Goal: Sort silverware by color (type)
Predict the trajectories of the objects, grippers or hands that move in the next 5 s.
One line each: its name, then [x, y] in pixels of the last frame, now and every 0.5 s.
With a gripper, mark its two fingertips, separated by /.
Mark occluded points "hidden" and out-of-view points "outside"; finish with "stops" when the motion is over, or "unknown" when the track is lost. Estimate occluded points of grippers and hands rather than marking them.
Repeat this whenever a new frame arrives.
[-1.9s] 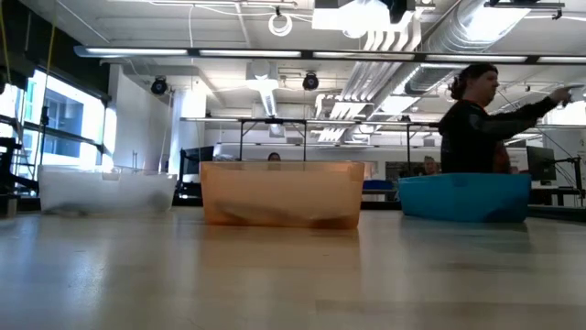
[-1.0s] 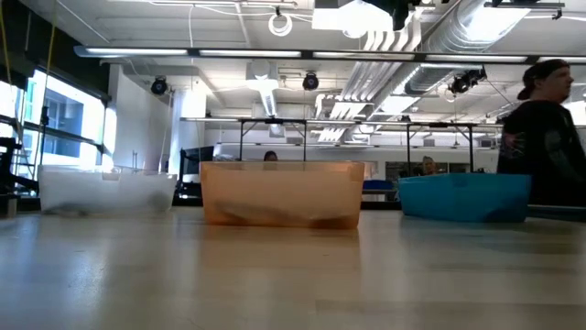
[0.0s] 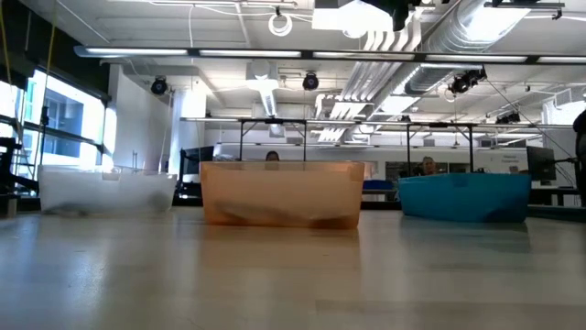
metal spoon: hidden hidden hidden [9, 5] [20, 73] [157, 35] [203, 13] [226, 4] [233, 4] stops
robot's left gripper: outside outside outside outside outside [175, 13]/[174, 11] outside outside outside stops

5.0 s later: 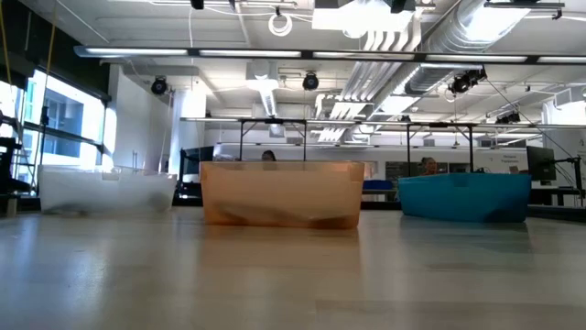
metal spoon: [233, 3] [240, 5] [278, 13] [305, 35] [309, 94] [300, 150] [293, 181] [290, 188] [285, 200] [283, 205] [282, 207]
robot's left gripper: outside outside outside [315, 12]/[315, 10] [319, 74]/[318, 73] [302, 132]/[302, 132] [299, 146]/[299, 146] [296, 154]/[296, 154] [284, 192]/[284, 192] stops

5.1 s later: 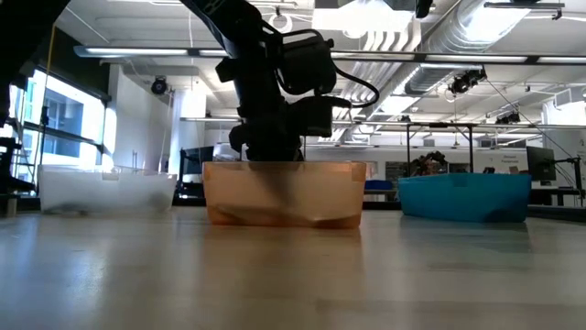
robot's left gripper: [285, 194]/[285, 194] [287, 195]/[283, 194] [287, 195]/[283, 194] [295, 151]/[291, 148] [293, 90]/[292, 84] outside outside outside outside outside outside

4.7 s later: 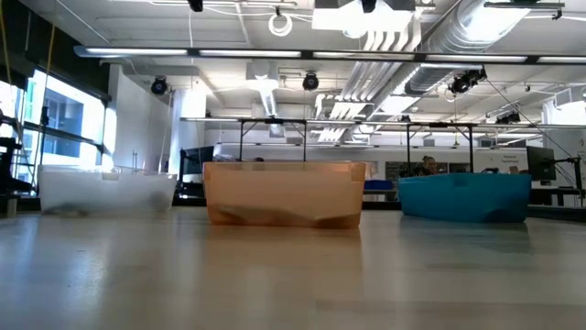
robot's left gripper: outside outside outside outside outside outside outside outside outside [173, 15]/[173, 15] [172, 20]/[172, 20]

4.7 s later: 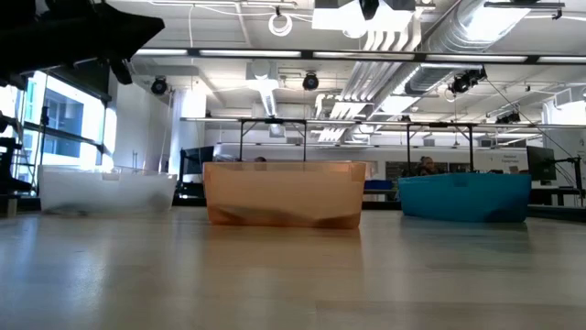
robot's left gripper: [172, 14]/[172, 14] [171, 28]/[171, 28] [173, 51]/[173, 51] [165, 38]/[165, 38] [157, 21]/[157, 21] stops
robot's right gripper: outside outside outside outside outside outside outside [442, 20]/[442, 20] [442, 58]/[442, 58] [444, 107]/[444, 107] [448, 121]/[448, 121]

